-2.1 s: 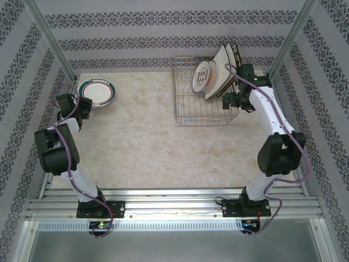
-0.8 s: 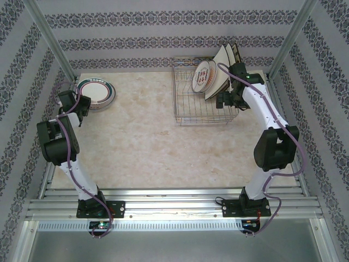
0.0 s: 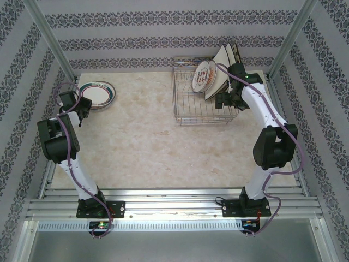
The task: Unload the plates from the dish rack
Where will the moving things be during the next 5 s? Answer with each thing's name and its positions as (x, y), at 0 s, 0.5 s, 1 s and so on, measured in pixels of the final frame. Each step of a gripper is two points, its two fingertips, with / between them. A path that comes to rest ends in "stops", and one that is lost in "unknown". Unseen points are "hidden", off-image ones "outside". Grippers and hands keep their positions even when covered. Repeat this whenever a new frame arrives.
robot's left gripper: (88, 103)/(89, 102) (89, 105)/(90, 103) (87, 106)/(89, 103) (87, 109)/(89, 106) (86, 112)/(92, 106) (97, 103)/(115, 96) (107, 110)/(126, 107) (106, 111)/(125, 109) stops
robot's right gripper: (221, 106)/(241, 107) (220, 107)/(240, 107) (220, 106)/(239, 107) (219, 106)/(239, 107) (219, 106)/(239, 107) (214, 97)/(234, 97) (200, 73)/(220, 73) (196, 78)/(214, 78) (191, 73)/(208, 74) (194, 72)/(203, 73) (198, 72)/(202, 72)

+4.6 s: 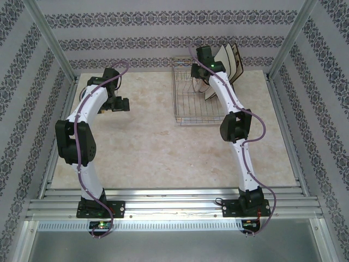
white plate with red characters: (201, 76) (201, 76) (202, 76) (203, 75) (202, 69) (194, 78) (185, 88) (176, 94) (168, 95) (162, 95) (162, 95)
robot's left gripper: (104, 112)/(124, 110) (104, 112)/(123, 110) (103, 111)/(123, 110) (103, 111)/(123, 110) (103, 111)/(123, 110) (103, 110)/(123, 109) (106, 110)/(125, 109) (126, 109)/(142, 105) (145, 105)/(156, 102) (148, 104)/(153, 103) (147, 103)/(151, 102)
robot's right gripper: (195, 72)/(203, 73) (200, 72)/(202, 73) (204, 73)/(204, 73) (208, 70)/(209, 70) (211, 65)/(211, 65) (201, 74)/(201, 74) (193, 92)/(193, 92) (191, 93)/(191, 93) (179, 90)/(179, 91) (174, 93)/(174, 93) (173, 94)/(173, 94)

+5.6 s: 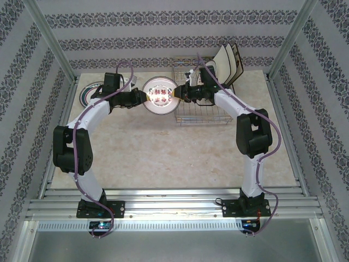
white plate with red characters: (161, 96) (154, 95) (141, 93) (115, 90) (96, 95) (95, 99) stops
robot's left gripper: (147, 99)/(148, 99) (146, 97)/(147, 96) (128, 98)/(129, 98) (104, 99)/(105, 98) (88, 104)/(88, 103) (89, 108)/(89, 108) (88, 107)/(88, 106) (86, 104)/(87, 102) (84, 106)/(85, 103) (85, 111)/(86, 108) (84, 108)/(87, 103)
robot's right gripper: (172, 95)/(173, 97) (168, 93)/(179, 99) (195, 92)/(213, 93) (217, 102)/(237, 101) (220, 102)/(240, 102) (218, 103)/(238, 102) (216, 103)/(236, 102) (214, 102)/(234, 101) stops

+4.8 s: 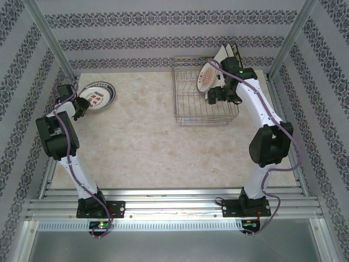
orange sunburst plate: (207, 76) (207, 76) (207, 76) (207, 76) (207, 76) (207, 76) (205, 76) (206, 73) (207, 60) (195, 71) (175, 99)
robot's left gripper: (84, 109)/(87, 105) (85, 109)/(89, 103) (78, 110)/(93, 99) (100, 98)/(120, 94) (110, 103)/(130, 102) stops
robot's right gripper: (214, 101)/(233, 99) (214, 101)/(233, 100) (213, 101)/(232, 100) (204, 84)/(224, 83) (201, 70)/(220, 70) (204, 70)/(220, 71) (203, 72)/(208, 73) (206, 72)/(208, 72) (212, 56)/(214, 56) (202, 69)/(203, 69) (183, 96)/(184, 97)

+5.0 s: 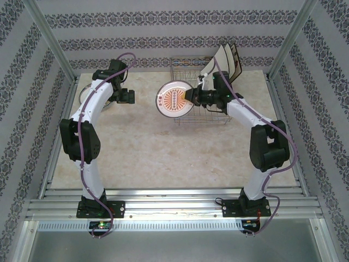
orange sunburst plate: (175, 99) (173, 101) (167, 97) (163, 96) (165, 97) (146, 94) (122, 91) (108, 93) (99, 96) (96, 98) (94, 99)
robot's left gripper: (109, 101)/(129, 102) (123, 102)/(141, 100) (145, 97)/(156, 93) (151, 96)/(155, 94) (154, 94)/(154, 93) (144, 95)/(144, 94) (112, 95)/(112, 94) (97, 100)/(97, 99) (91, 103)/(91, 103) (87, 106)/(87, 105) (84, 104)/(84, 104)
robot's right gripper: (183, 96)/(184, 97) (181, 100)/(181, 101) (175, 95)/(175, 96) (170, 95)/(171, 95) (169, 92)/(172, 96) (185, 92)/(200, 96) (221, 102)/(241, 104) (223, 105)/(243, 106) stops

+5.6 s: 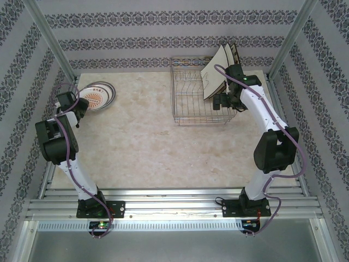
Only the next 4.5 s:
robot's left gripper: (82, 108)/(84, 102) (82, 108)/(87, 101) (84, 107)/(89, 100) (80, 112)/(94, 101) (110, 96)/(129, 94) (113, 107)/(132, 107) (114, 109)/(132, 108) (114, 111)/(132, 110) stops
robot's right gripper: (219, 107)/(239, 107) (218, 107)/(238, 107) (218, 108)/(238, 107) (217, 102)/(238, 102) (215, 73)/(235, 74) (212, 68)/(231, 69) (214, 67)/(224, 67) (216, 67)/(219, 68) stops

